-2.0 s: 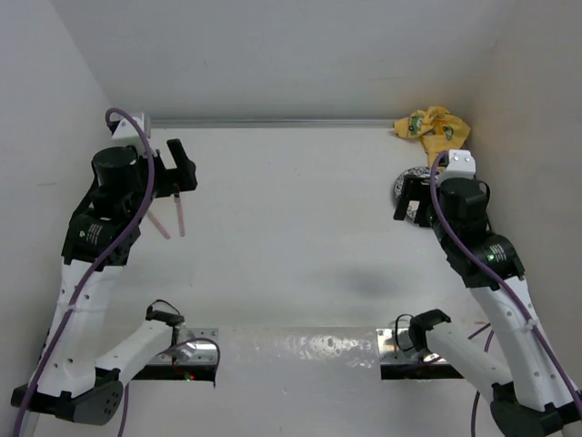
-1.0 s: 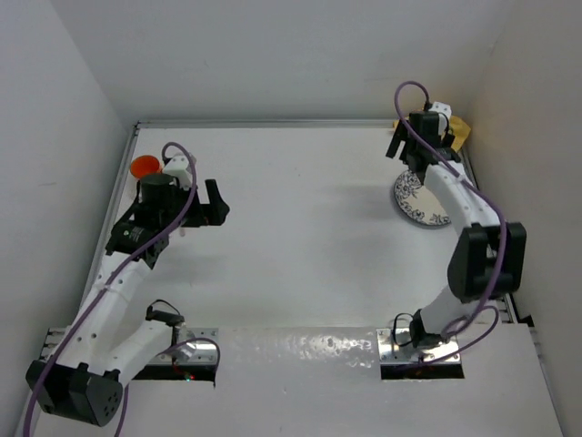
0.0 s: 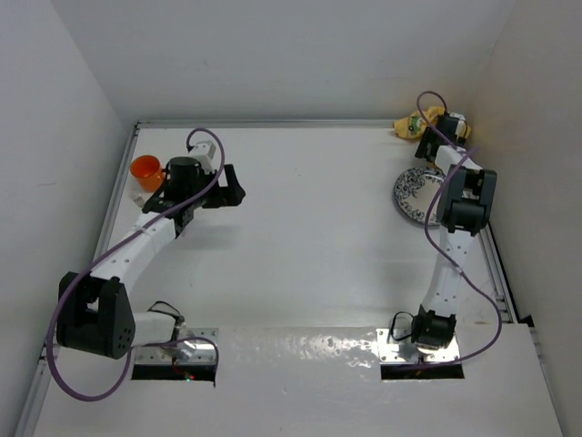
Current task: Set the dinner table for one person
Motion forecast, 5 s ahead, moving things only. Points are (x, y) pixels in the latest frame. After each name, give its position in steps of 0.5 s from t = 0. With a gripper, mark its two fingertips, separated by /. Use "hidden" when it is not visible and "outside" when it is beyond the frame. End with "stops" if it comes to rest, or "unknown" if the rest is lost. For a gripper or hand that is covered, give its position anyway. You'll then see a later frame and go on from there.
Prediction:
yellow vehicle-print placemat: (435, 133) (429, 131) (363, 144) (333, 179) (330, 188) (330, 188) (328, 190) (303, 198) (288, 215) stops
robot's left gripper: (216, 193)/(245, 193) (216, 192)/(245, 191) (201, 190)/(233, 190) (206, 222)/(235, 223) (229, 227)/(253, 224) (269, 234)/(287, 229) (282, 223)/(283, 223) (214, 177)/(224, 176) (211, 199)/(236, 196) (235, 247)/(258, 243) (234, 248)/(255, 241)
robot's right gripper: (424, 156)/(445, 163) (425, 150)/(425, 150) (345, 130)/(345, 130) (342, 238)/(363, 230) (353, 221)/(380, 219) (346, 219)/(368, 220) (348, 224)/(348, 224) (306, 251)/(324, 246) (340, 221)/(362, 218) (348, 227)/(369, 224) (354, 222)/(355, 222)

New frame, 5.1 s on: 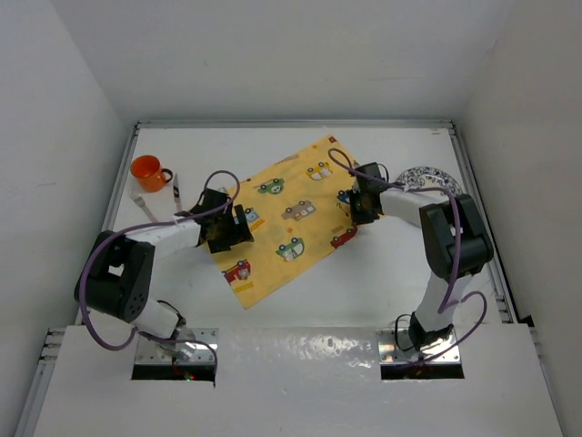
yellow vehicle-print placemat: (284, 217) (307, 245) (309, 246) (309, 245) (306, 243) (303, 238) stops
robot's left gripper: (231, 247)/(252, 240) (214, 234)/(238, 228) (213, 228)/(237, 223) (213, 229)/(231, 225) (219, 213)/(221, 213) (221, 194)/(223, 194) (205, 185)/(230, 179) (187, 210)/(220, 204) (187, 214)/(219, 210) stops
robot's right gripper: (354, 224)/(355, 224) (359, 276)/(362, 275) (347, 253)/(367, 250) (343, 236)/(364, 233) (346, 238)/(367, 234) (350, 238)/(371, 234) (370, 218)/(392, 220) (408, 215)/(430, 235) (427, 220)/(435, 245) (428, 211)/(431, 232) (429, 212)/(429, 216)

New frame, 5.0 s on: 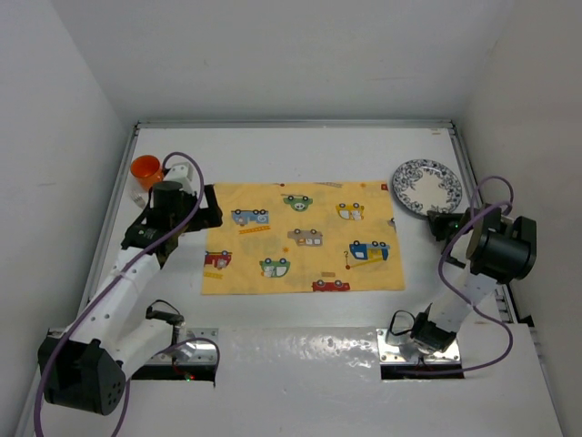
blue floral plate: (426, 188) (418, 186) (361, 180) (307, 221) (304, 228) (303, 234) stops
robot's left gripper: (188, 215)/(221, 211) (189, 214)/(221, 211) (191, 213)/(223, 210) (191, 213)/(223, 210) (190, 213)/(223, 210) (190, 213)/(222, 210) (190, 214)/(222, 210) (168, 194)/(192, 181) (130, 189)/(142, 178) (128, 180)/(138, 171) (132, 180)/(140, 173)
robot's right gripper: (429, 213)/(429, 216) (428, 208)/(428, 209) (384, 198)/(384, 199) (334, 229)/(335, 229) (330, 235)/(331, 236) (330, 244)/(330, 245) (329, 231)/(344, 237) (358, 210)/(382, 214) (358, 213)/(382, 216) (359, 218)/(382, 221) (358, 219)/(382, 222)

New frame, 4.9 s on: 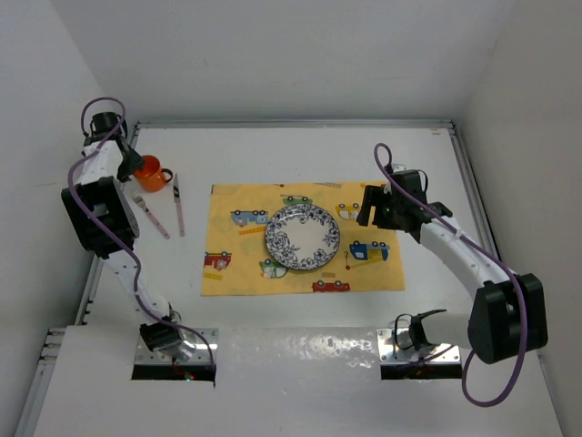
orange mug: (149, 173) (152, 173) (157, 162) (265, 141) (333, 172) (353, 177) (357, 183) (359, 187) (367, 188) stops
robot's left gripper: (130, 178)/(139, 171) (137, 178)/(138, 177) (144, 168)/(145, 166) (254, 143)/(256, 142) (322, 179)/(323, 178) (340, 181)/(341, 181) (342, 185)/(344, 184) (345, 190)/(347, 189) (352, 189)/(359, 185) (341, 190)/(360, 182) (254, 165)/(279, 156)
robot's right gripper: (358, 219)/(382, 221) (358, 220)/(381, 222) (360, 221)/(383, 224) (375, 222)/(400, 226) (384, 221)/(410, 228) (384, 223)/(410, 230) (382, 223)/(408, 230) (382, 223)/(408, 230) (381, 223)/(408, 230) (383, 221)/(405, 226) (385, 200)/(395, 202)

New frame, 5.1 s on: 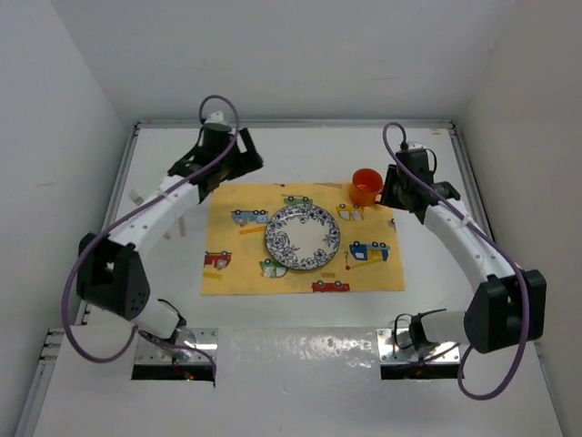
pink-handled knife: (179, 205) (179, 205) (179, 205) (179, 205) (179, 205) (179, 205) (179, 205) (179, 204) (179, 204) (211, 206) (306, 213)
robot's left gripper: (238, 169)/(263, 161) (191, 223)/(219, 214) (191, 218)/(219, 211) (191, 217)/(219, 210) (191, 217)/(219, 210) (189, 216)/(217, 208) (163, 204)/(185, 192) (168, 211)/(180, 205) (181, 218)/(185, 217) (195, 216)/(198, 215) (301, 222)/(304, 222)
robot's right gripper: (384, 198)/(394, 200) (379, 180)/(390, 181) (377, 181)/(385, 181) (383, 180)/(384, 181) (384, 179)/(385, 179) (380, 179)/(390, 178) (384, 159)/(405, 160) (377, 201)/(396, 203) (377, 207)/(397, 209) (381, 211)/(401, 213) (389, 190)/(412, 194)

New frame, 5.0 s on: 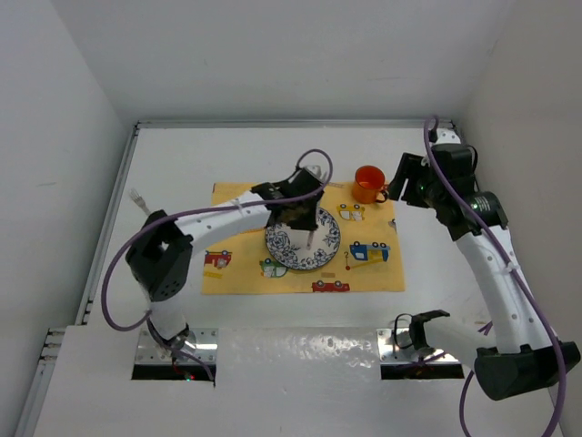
pink-handled knife: (315, 214) (341, 229) (359, 240) (367, 244) stops
pink-handled fork: (150, 214) (150, 214) (150, 214) (150, 214) (150, 214) (150, 214) (150, 214) (150, 214) (151, 213) (166, 219) (223, 231)
robot's left gripper: (311, 226)/(314, 227) (357, 252)/(360, 252) (361, 263)/(364, 262) (367, 261)/(371, 260) (368, 262)/(377, 261) (348, 255)/(361, 254) (185, 200)/(201, 187) (153, 233)/(166, 224) (158, 222)/(160, 220) (169, 220)/(172, 219) (230, 251)/(233, 251)
robot's right gripper: (390, 187)/(413, 191) (385, 196)/(408, 202) (386, 207)/(409, 213) (385, 209)/(407, 215) (385, 209)/(408, 215) (389, 206)/(413, 212) (385, 210)/(409, 215) (378, 217)/(402, 221) (378, 219)/(402, 223) (379, 219)/(403, 223) (380, 224)/(404, 228)

